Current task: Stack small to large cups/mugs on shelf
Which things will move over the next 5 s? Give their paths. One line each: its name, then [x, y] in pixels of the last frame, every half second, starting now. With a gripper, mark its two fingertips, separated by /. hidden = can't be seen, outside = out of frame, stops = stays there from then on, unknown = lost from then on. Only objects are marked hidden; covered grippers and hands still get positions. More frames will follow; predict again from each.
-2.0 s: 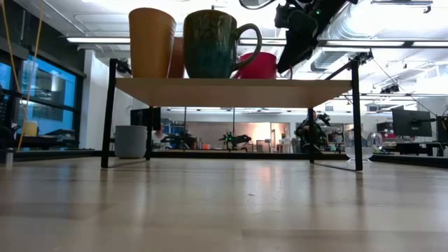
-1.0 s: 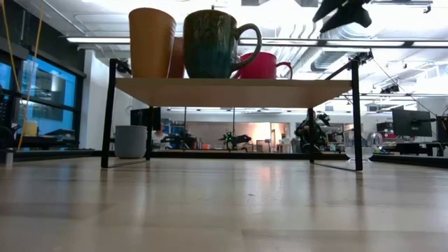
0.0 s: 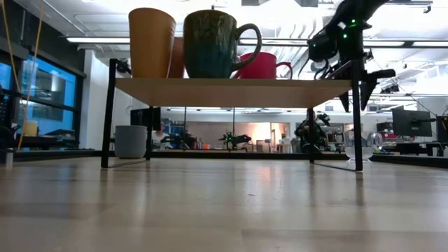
clear glass mug: [361, 144] [361, 144] [361, 144] [361, 144] [354, 140] [337, 64] [309, 33] [300, 48] [301, 54] [302, 60] [303, 65]
robot's right gripper: [347, 111]/[361, 109] [362, 122]/[378, 119] [364, 129]/[378, 130] [364, 138]/[377, 140] [367, 138]/[368, 138] [341, 83]/[341, 83] [324, 30]/[324, 30] [309, 57]/[309, 57] [308, 66]/[308, 66] [315, 67]/[315, 67] [312, 71]/[312, 71]

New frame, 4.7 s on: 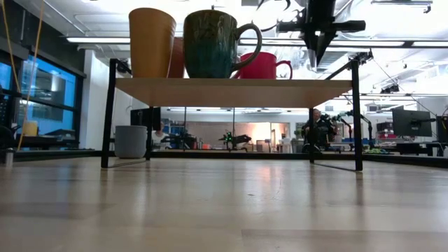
robot's left gripper: outside outside outside outside outside outside outside outside [122, 28]/[135, 20] [129, 71]/[143, 68] [128, 99]/[144, 97]
robot's right gripper: [315, 68]/[315, 68] [312, 74]/[312, 74] [312, 73]/[314, 73] [308, 73]/[318, 73] [313, 59]/[325, 59] [336, 40]/[346, 43] outside/[313, 2] outside/[312, 3] outside/[310, 6] [301, 3]/[303, 14] [301, 5]/[303, 16]

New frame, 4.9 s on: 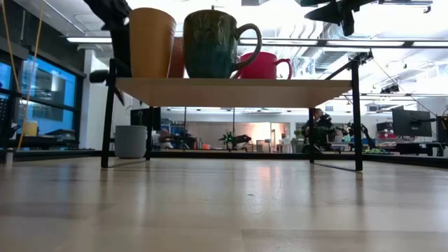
gray mug: [131, 141] [131, 141] [132, 141] [133, 135] [138, 104] hidden hidden hidden hidden hidden hidden
robot's left gripper: [127, 95]/[142, 94] [117, 109]/[133, 107] [117, 126]/[133, 122] [121, 126]/[124, 125] [127, 103]/[127, 103] [149, 36]/[149, 36] outside outside outside outside outside
robot's right gripper: [301, 5]/[303, 16] [301, 4]/[303, 15] [301, 4]/[303, 15] [301, 4]/[303, 15] [301, 4]/[303, 16] [301, 4]/[303, 16] [300, 2]/[302, 14] outside outside outside outside

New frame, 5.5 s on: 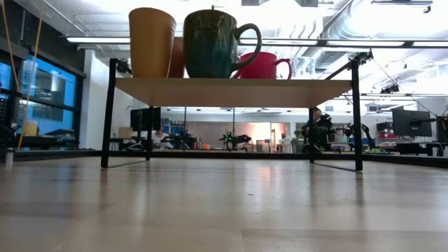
gray mug: hidden hidden hidden [292, 2] [296, 30] [302, 49] [304, 54] stops
robot's right gripper: outside outside outside outside [325, 7]/[324, 9] [316, 31]/[316, 32] [312, 32]/[310, 36] [314, 27]/[312, 32] [313, 16]/[309, 33] [328, 27]/[323, 45] [350, 33]/[345, 42]

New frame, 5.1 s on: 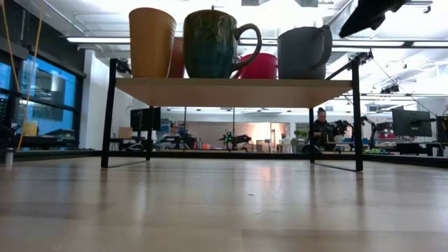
gray mug: [304, 54] [301, 53] [298, 52] [294, 51] [294, 51] [286, 54] [283, 55] [281, 56] stops
robot's right gripper: [342, 34]/[340, 38] [317, 51]/[317, 51] [297, 54]/[297, 54] [312, 20]/[312, 20] [340, 40]/[340, 40] [323, 49]/[323, 49] [322, 57]/[322, 57] [327, 47]/[327, 47] [313, 49]/[313, 49] [313, 41]/[313, 41] [320, 60]/[320, 60]

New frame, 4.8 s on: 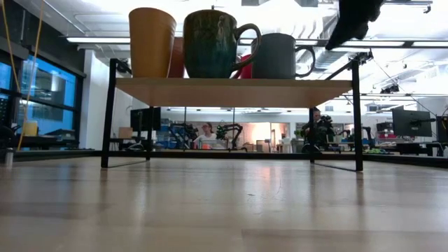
gray mug: [278, 57] [278, 57] [278, 57] [274, 57] [270, 57] stops
robot's right gripper: [326, 50]/[326, 50] [310, 58]/[310, 58] [320, 60]/[320, 60] [313, 53]/[313, 53] [305, 49]/[305, 49] [310, 28]/[310, 28] [305, 67]/[305, 67] [307, 77]/[307, 77] [305, 75]/[305, 75] [305, 73]/[305, 73] [308, 63]/[308, 63]

